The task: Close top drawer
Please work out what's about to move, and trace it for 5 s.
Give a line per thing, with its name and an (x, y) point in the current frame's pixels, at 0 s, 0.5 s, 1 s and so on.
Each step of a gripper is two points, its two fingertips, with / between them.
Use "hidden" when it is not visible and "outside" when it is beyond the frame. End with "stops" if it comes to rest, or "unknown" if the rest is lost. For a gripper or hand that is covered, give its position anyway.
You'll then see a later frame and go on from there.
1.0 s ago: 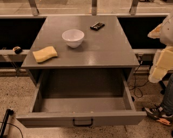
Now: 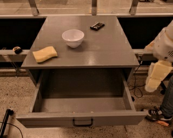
robot gripper with yellow padded fingers: (145, 49)/(149, 90) (140, 63)/(145, 104) (139, 73)/(146, 115) (133, 82)/(141, 121) (126, 98)/(130, 121) (123, 111)/(124, 120) (117, 119)/(118, 123) (111, 123)/(112, 126) (106, 125)/(107, 129) (106, 125)/(106, 129) (105, 124)/(105, 128)

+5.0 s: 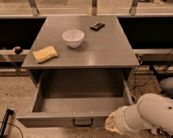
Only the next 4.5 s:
grey top drawer: (82, 98) (82, 96) (82, 92) (82, 87) (82, 84) (82, 83) (82, 81) (82, 78) (82, 76) (82, 75)
robot gripper with yellow padded fingers: (105, 124)/(105, 128) (103, 118)/(103, 121) (101, 111)/(101, 114) (98, 104)/(99, 106) (97, 101)/(97, 103) (95, 99)/(95, 101) (94, 96)/(94, 97) (94, 91)/(94, 93) (93, 87)/(93, 89) (94, 86)/(94, 88)

